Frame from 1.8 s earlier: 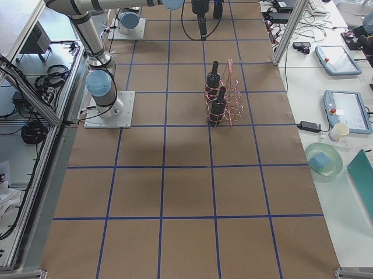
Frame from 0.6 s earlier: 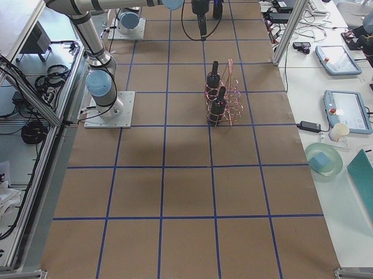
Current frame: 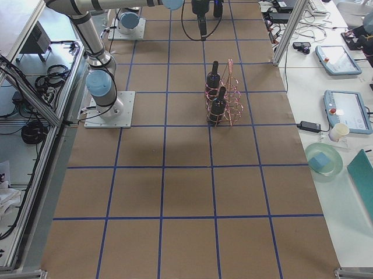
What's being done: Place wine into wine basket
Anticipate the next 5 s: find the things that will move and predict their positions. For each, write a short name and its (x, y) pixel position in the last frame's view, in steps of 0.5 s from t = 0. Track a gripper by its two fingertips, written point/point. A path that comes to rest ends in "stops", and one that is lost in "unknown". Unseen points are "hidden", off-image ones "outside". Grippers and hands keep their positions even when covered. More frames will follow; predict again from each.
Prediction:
dark wine bottle: (218, 6) (218, 9) (215, 14) (205, 25) (195, 35) (189, 42) (187, 45) stops
robot's left gripper: outside outside outside (207, 7)/(206, 9) (195, 18)/(194, 21) (189, 25)/(188, 28) (189, 28)/(187, 30) (189, 29)/(187, 32) (190, 29)/(188, 33) (195, 20)/(191, 27) outside/(204, 5)

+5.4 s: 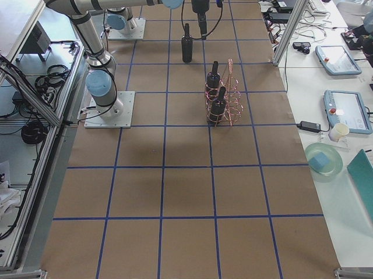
dark wine bottle: (187, 47) (187, 47) (187, 47) (187, 47) (188, 47) (190, 48) (193, 49) (197, 53) (204, 63) (211, 72) (215, 77)
robot's right gripper: (202, 30)/(204, 41) (200, 18)/(199, 29) (194, 12)/(192, 22) (188, 25)/(186, 34) (187, 27)/(185, 36) (186, 29)/(185, 32) (190, 28)/(189, 32) (192, 37)/(192, 41) (192, 58)/(193, 63) (205, 56)/(206, 60) (219, 57)/(220, 62)

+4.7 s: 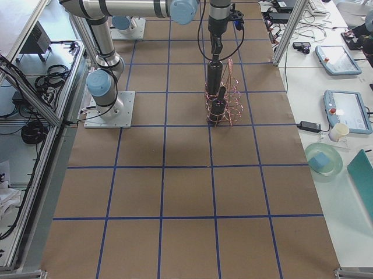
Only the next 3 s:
dark wine bottle: (214, 76) (215, 78) (216, 81) (216, 83) stops
robot's right gripper: (213, 55)/(214, 60) (221, 59)/(222, 64) (220, 62)/(221, 67) (217, 65)/(218, 70) (215, 68)/(217, 73) (215, 68)/(217, 74) (213, 54)/(218, 67)

